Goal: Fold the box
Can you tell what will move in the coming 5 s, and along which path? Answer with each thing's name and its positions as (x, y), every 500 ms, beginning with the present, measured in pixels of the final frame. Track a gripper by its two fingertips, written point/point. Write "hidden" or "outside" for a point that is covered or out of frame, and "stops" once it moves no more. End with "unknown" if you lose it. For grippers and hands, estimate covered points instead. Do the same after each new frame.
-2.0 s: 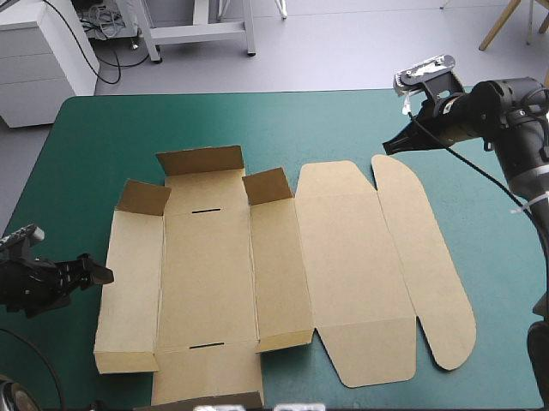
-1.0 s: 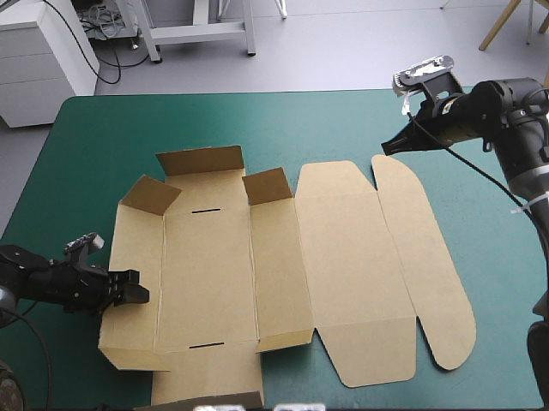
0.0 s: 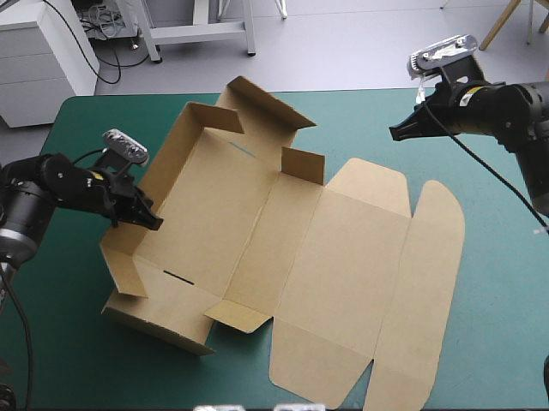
brown cardboard box: (290, 248) (290, 261) (290, 261) (280, 274) (277, 281) (279, 283) (280, 283) (280, 283) (281, 283) (280, 284) (272, 283)
left gripper: (151, 216)/(148, 214) (194, 175)/(192, 170) (237, 158)/(236, 153) (236, 168)/(235, 163) (243, 177)/(242, 171) (249, 180)/(249, 174) (252, 181)/(252, 175) stops
right gripper: (426, 122)/(431, 121) (455, 112)/(461, 110) (467, 117)/(473, 116) (468, 120)/(474, 118) (465, 123)/(481, 120) (443, 128)/(470, 122) (410, 133)/(446, 124) (378, 107)/(409, 100) (375, 136)/(406, 128) (379, 169)/(409, 160) (384, 177)/(414, 168)

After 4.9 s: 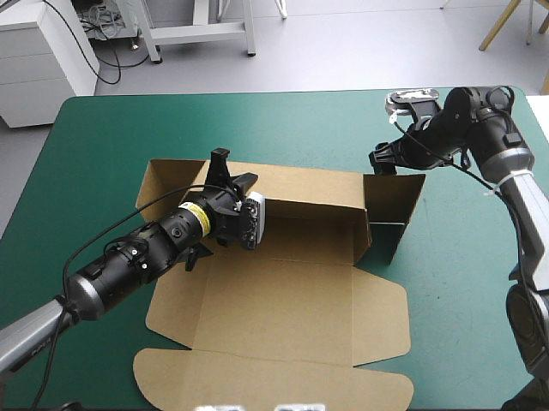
brown cardboard box: (274, 284) (262, 279) (260, 279) stops
left gripper: (256, 182)/(257, 176) (241, 170)/(241, 164) stops
right gripper: (383, 176)/(413, 168) (384, 178)/(414, 170) (372, 180)/(403, 174) (368, 201)/(400, 191) (374, 197)/(405, 183) (399, 144)/(436, 124) (396, 103)/(436, 88) (383, 111)/(416, 104) (372, 151)/(402, 145) (360, 182)/(388, 175) (346, 204)/(373, 196)

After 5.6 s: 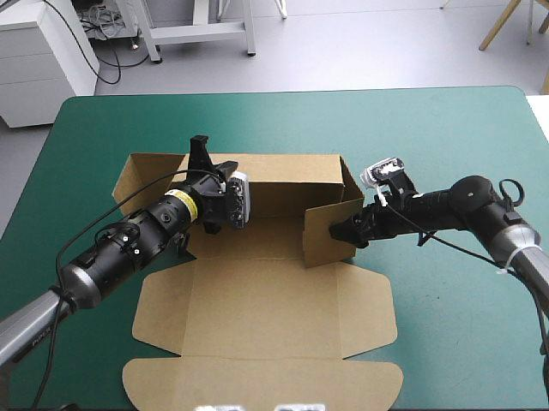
brown cardboard box: (256, 281) (253, 281) (251, 282) (262, 288) (287, 282) (301, 272) (302, 274) (306, 277) (309, 281) (308, 285) (306, 269)
left gripper: (237, 169)/(238, 163) (236, 176)/(235, 165) (235, 185)/(233, 168) (256, 220)/(251, 172) (270, 231)/(266, 177) (269, 231)/(259, 175) (253, 210)/(229, 158) (163, 202)/(142, 176) (91, 197)/(73, 192) (90, 202)/(70, 197) (88, 201)/(67, 196)
right gripper: (330, 230)/(355, 219) (324, 223)/(343, 215) (328, 213)/(337, 209) (333, 209)/(341, 206) (352, 197)/(359, 195) (364, 186)/(371, 185) (366, 188)/(372, 186) (371, 188)/(378, 187) (376, 191)/(382, 190) (366, 193)/(378, 190) (342, 167)/(370, 161)

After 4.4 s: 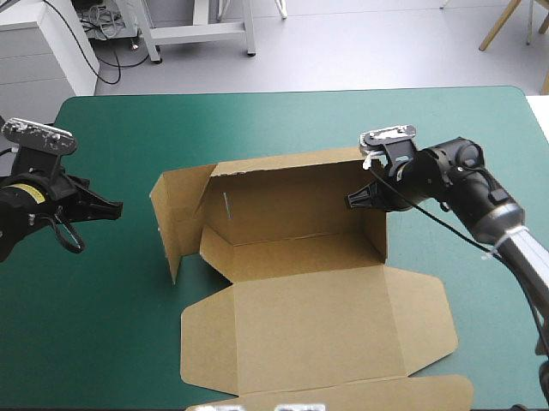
brown cardboard box: (309, 289) (306, 273) (305, 265) (305, 265) (305, 265) (305, 265) (315, 266) (343, 237) (366, 210) (358, 208) (350, 206)
left gripper: (91, 203)/(71, 198) (88, 200)/(67, 196) (88, 202)/(67, 197) (88, 202)/(67, 198) (88, 202)/(67, 198) (88, 202)/(67, 198) (87, 204)/(66, 200) (89, 200)/(68, 196) (86, 194)/(68, 193) (130, 186)/(117, 187) (173, 177)/(165, 181)
right gripper: (375, 199)/(382, 197) (340, 177)/(367, 171) (364, 152)/(398, 144) (387, 154)/(421, 147) (371, 168)/(395, 162) (354, 182)/(369, 178) (359, 179)/(366, 176) (405, 135)/(412, 133) (448, 112)/(455, 109) (447, 109)/(454, 106) (445, 105)/(453, 103)

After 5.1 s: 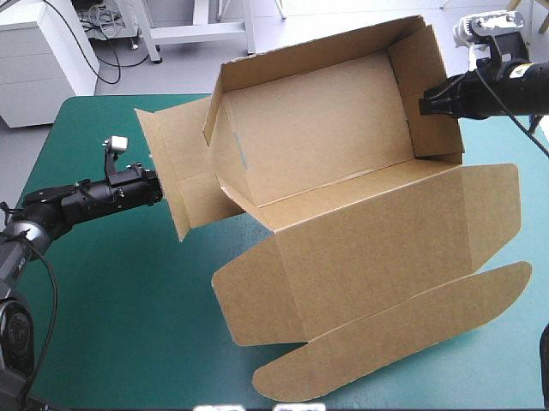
brown cardboard box: (348, 205) (341, 185) (335, 165) (328, 145) (331, 152) (323, 207) (292, 258) (297, 269) (297, 267) stops
left gripper: (185, 175)/(178, 180) (205, 148)/(187, 150) (225, 122)/(196, 120) (245, 96)/(204, 91) (230, 87)/(213, 88) (233, 133)/(224, 133) (215, 176)/(208, 175) (224, 197)/(206, 193) (222, 174)/(188, 167) (181, 135)/(148, 129) (157, 192)/(129, 182)
right gripper: (445, 104)/(453, 102) (428, 94)/(436, 92) (411, 83)/(418, 81) (394, 73)/(402, 71) (399, 81)/(407, 79) (384, 126)/(391, 124) (353, 172)/(360, 170) (339, 182)/(359, 178) (332, 165)/(366, 159) (350, 137)/(384, 130) (347, 142)/(380, 135)

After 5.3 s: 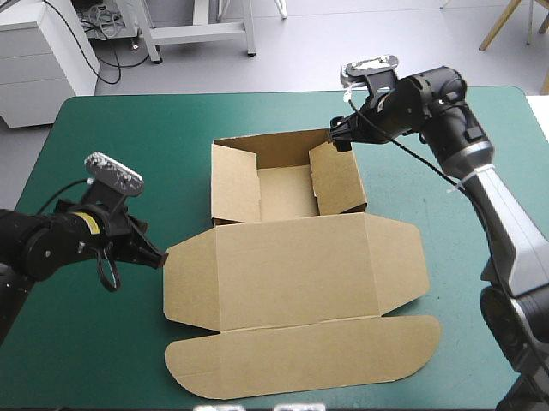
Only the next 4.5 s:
brown cardboard box: (297, 265) (297, 265) (312, 264) (402, 207) (463, 224) stops
left gripper: (148, 241)/(124, 228) (148, 285)/(127, 272) (148, 284)/(127, 271) (148, 284)/(127, 271) (148, 284)/(127, 271) (148, 284)/(127, 271) (148, 284)/(127, 271) (139, 277)/(113, 262) (127, 306)/(95, 290) (120, 324)/(86, 308)
right gripper: (341, 151)/(374, 144) (335, 180)/(364, 174) (351, 166)/(358, 165) (471, 126)/(478, 126) (544, 146)/(547, 147) (534, 139)/(547, 144) (532, 123)/(547, 127) (460, 170)/(489, 165) (452, 248)/(490, 239) (453, 292)/(496, 280)

